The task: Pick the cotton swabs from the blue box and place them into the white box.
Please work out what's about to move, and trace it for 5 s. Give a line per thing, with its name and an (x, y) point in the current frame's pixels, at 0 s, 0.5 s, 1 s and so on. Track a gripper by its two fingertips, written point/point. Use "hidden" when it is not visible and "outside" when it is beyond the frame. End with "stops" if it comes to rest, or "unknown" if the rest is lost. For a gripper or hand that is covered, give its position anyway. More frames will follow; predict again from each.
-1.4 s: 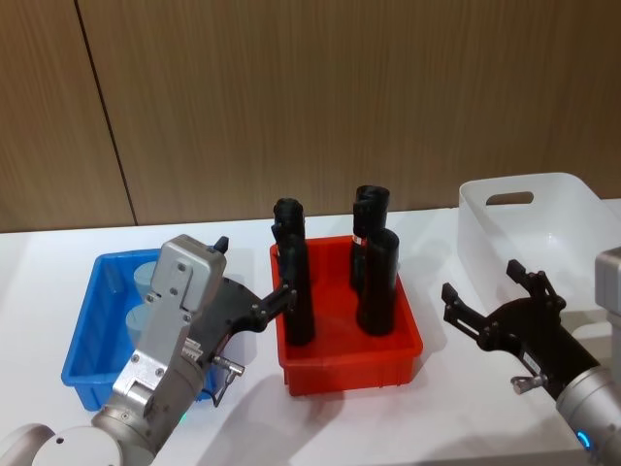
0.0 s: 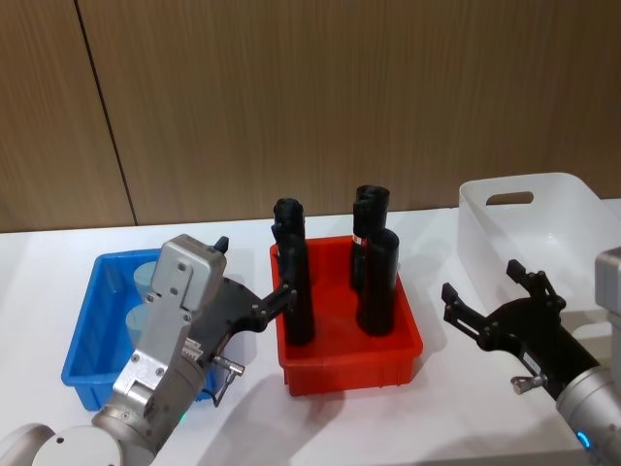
cotton swab jar with blue lid: (148, 335) (148, 335) (148, 335) (148, 335) (148, 335) (148, 335) (148, 335) (148, 335) (148, 327) (170, 287) (211, 252)
left gripper: (223, 240)/(290, 290) (189, 250)/(256, 288) (155, 261)/(222, 286) (120, 272)/(188, 284) (119, 285)/(183, 294) (117, 298)/(178, 304) (115, 307)/(176, 312) (124, 313)/(169, 317) (126, 306)/(169, 311) (147, 264)/(190, 273) (191, 224)/(233, 240)

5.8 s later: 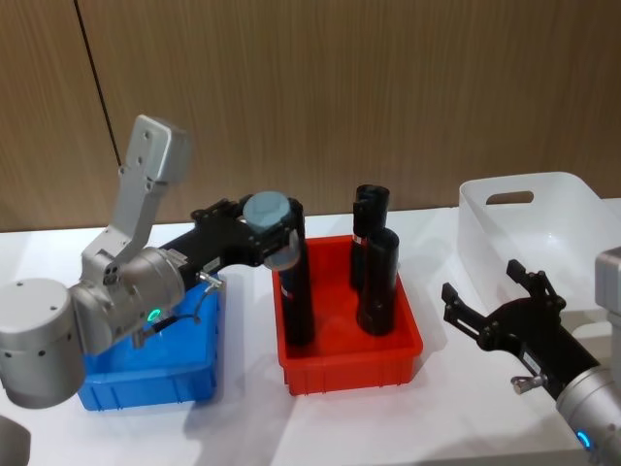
cotton swab jar with blue lid: (272, 231) (310, 236) (330, 238) (337, 238) (339, 239) (339, 239) (339, 239) (339, 239) (339, 239) (340, 237) (342, 234)
left gripper: (251, 199)/(292, 218) (290, 202)/(330, 221) (312, 203)/(349, 223) (320, 203)/(356, 224) stops
right gripper: (447, 287)/(513, 264) (447, 287)/(513, 264) (446, 288)/(512, 264) (436, 289)/(499, 261) (408, 293)/(465, 256) (380, 292)/(432, 251) (360, 278)/(409, 237) (342, 274)/(385, 234) (332, 273)/(374, 233) (332, 269)/(371, 233) (332, 266)/(368, 232)

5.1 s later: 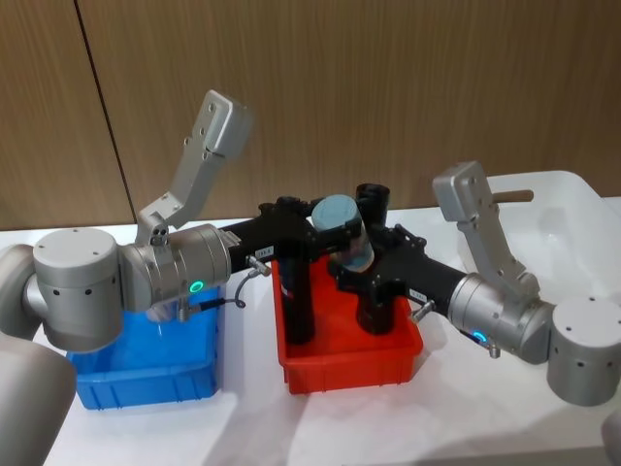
cotton swab jar with blue lid: (343, 234) (346, 230) (347, 224) (352, 222) (361, 219) (394, 213) (439, 202) (486, 192) (530, 189) (542, 239) (553, 270)
right gripper: (332, 265)/(368, 232) (336, 258)/(367, 234) (338, 256)/(370, 232) (344, 256)/(376, 231) (352, 254)/(386, 230) (381, 248)/(418, 227) (423, 231)/(461, 216) (468, 217)/(507, 207) (510, 213)/(550, 207) (528, 214)/(577, 208) (531, 215)/(586, 207)

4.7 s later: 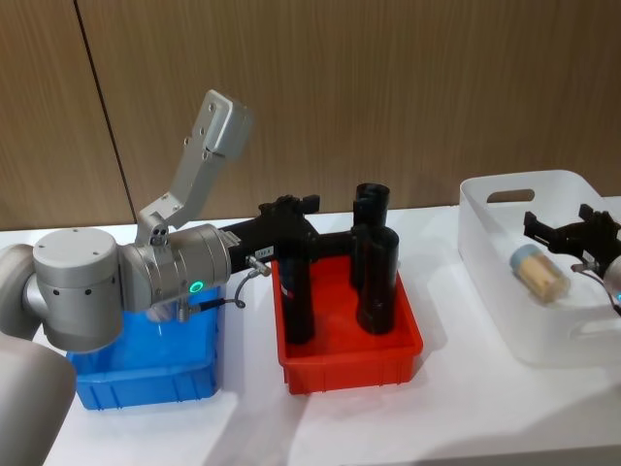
cotton swab jar with blue lid: (540, 273) (562, 269) stops
left gripper: (316, 202)/(365, 233) (316, 202)/(365, 233) (316, 202)/(365, 233) (312, 204)/(361, 236) (286, 216)/(339, 250) (262, 226)/(320, 264) (241, 234)/(303, 279) (223, 240)/(290, 290) stops
right gripper: (529, 216)/(584, 208) (532, 215)/(587, 207) (533, 214)/(588, 206) (530, 216)/(586, 208) (514, 231)/(571, 219) (495, 248)/(555, 232) (474, 265)/(536, 246) (456, 280)/(520, 258) (451, 284)/(516, 261) (446, 287)/(512, 263) (440, 285)/(500, 259)

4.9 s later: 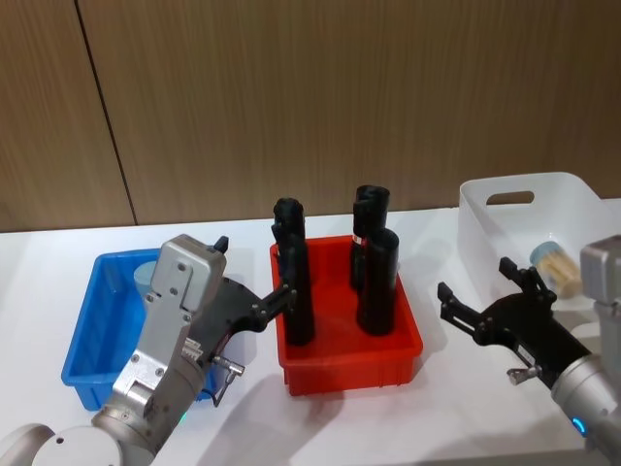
black roll of trash bags: (378, 282) (378, 282) (378, 282) (378, 282) (378, 282) (378, 282) (378, 282) (379, 281) (381, 277) (387, 258) (416, 217)
right gripper: (442, 286)/(505, 261) (429, 278)/(484, 251) (409, 263)/(458, 239) (394, 259)/(440, 236) (379, 255)/(421, 233) (366, 252)/(406, 229) (364, 249)/(404, 227) (363, 252)/(401, 232) (367, 248)/(398, 232) (379, 227)/(409, 212) (410, 185)/(440, 171)

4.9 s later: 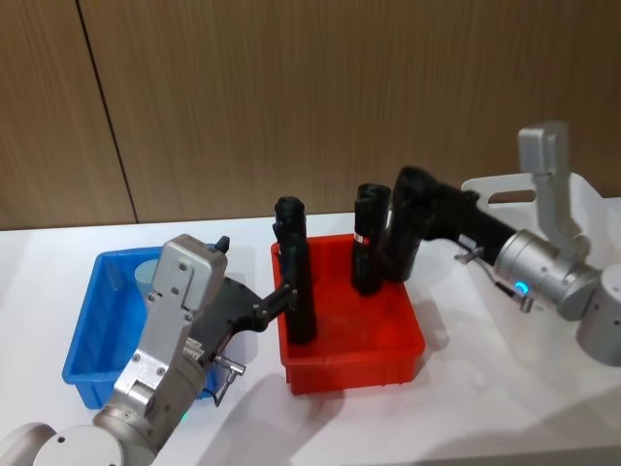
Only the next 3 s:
black roll of trash bags: (406, 224) (459, 190) (521, 186) (575, 192) (569, 267) (544, 296) (548, 296)
right gripper: (400, 191)/(429, 178) (452, 161)/(483, 147) (512, 155)/(544, 143) (564, 157)/(598, 149) (571, 167)/(615, 159) (567, 168)/(619, 158) (572, 166)/(619, 156)

